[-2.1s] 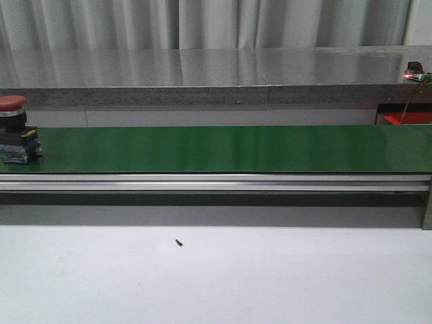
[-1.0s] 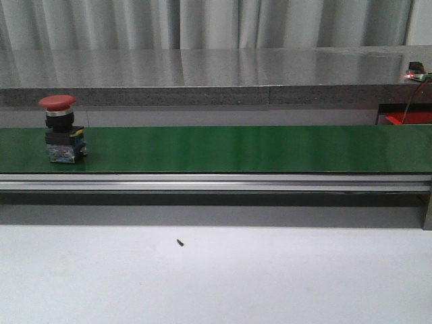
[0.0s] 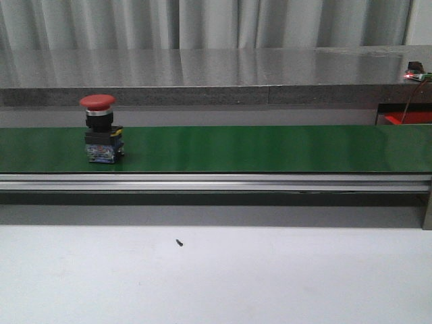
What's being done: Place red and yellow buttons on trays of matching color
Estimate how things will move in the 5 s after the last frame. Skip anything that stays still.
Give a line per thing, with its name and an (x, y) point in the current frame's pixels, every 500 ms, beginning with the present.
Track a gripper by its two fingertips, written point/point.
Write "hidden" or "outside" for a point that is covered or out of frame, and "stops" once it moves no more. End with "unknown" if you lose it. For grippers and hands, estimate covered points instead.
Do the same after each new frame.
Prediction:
red push button: (102, 129) (124, 129) (145, 129) (166, 129) (189, 129) (211, 129) (233, 129) (255, 128) hidden hidden hidden
yellow push button: hidden hidden hidden (1, 140) (4, 127) (15, 123) (32, 123) (51, 122) (70, 122) (90, 122) (110, 122)
robot's right gripper: outside outside outside outside outside (370, 35)/(400, 36) (247, 71)/(291, 70) (231, 121)/(271, 117) (244, 150)/(271, 143) (298, 98)/(326, 95) outside

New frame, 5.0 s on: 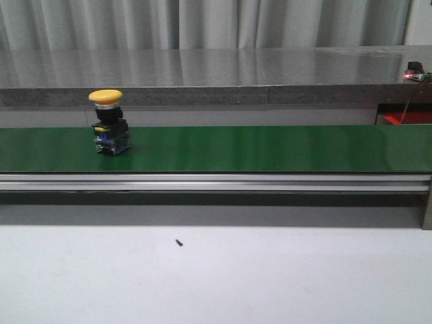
yellow push button: (110, 122) (131, 122) (152, 122) (172, 122) (193, 122) (213, 122) (235, 122) (257, 122) (282, 122) (305, 121) (323, 121)
robot's right gripper: outside outside outside outside outside outside outside outside (338, 28)/(383, 30) (288, 49)/(333, 51) (294, 89)/(337, 87)

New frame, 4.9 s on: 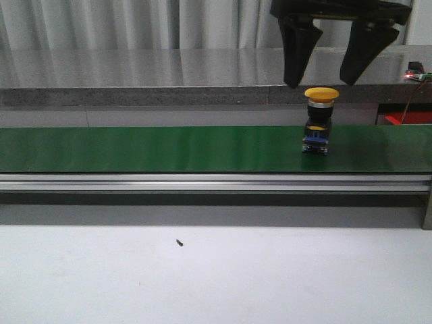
yellow push button: (320, 121) (337, 121) (351, 121) (388, 107) (420, 92) hidden hidden hidden hidden hidden hidden
robot's right gripper: (289, 76)/(333, 76) (304, 120)/(347, 117) (327, 129)/(355, 126) (343, 117)/(372, 116) outside outside outside outside outside outside outside

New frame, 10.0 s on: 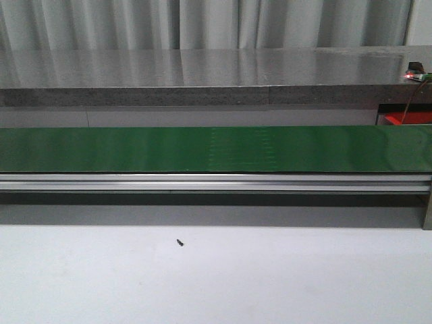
red push button: hidden hidden hidden hidden hidden hidden (5, 130) (16, 124) (33, 122) (54, 122) (73, 122)

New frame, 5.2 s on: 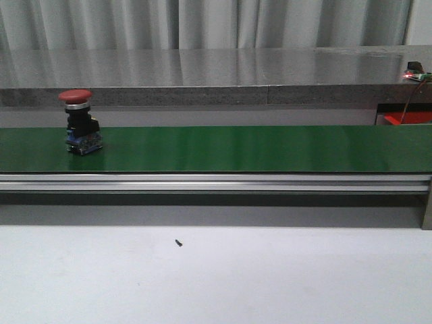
red push button: (80, 122) (98, 122) (117, 122) (136, 122) (155, 122) (176, 122) (197, 122) (218, 122) (236, 122) (254, 121) (269, 103)
yellow push button: hidden hidden hidden hidden hidden (6, 122) (19, 121) (38, 121) (55, 121) (73, 121) (91, 121)
robot's right gripper: outside outside outside outside outside outside (363, 32)/(411, 38) (259, 43)/(303, 48) (226, 93)/(267, 93) (225, 134)/(261, 129) (242, 122)/(266, 118)

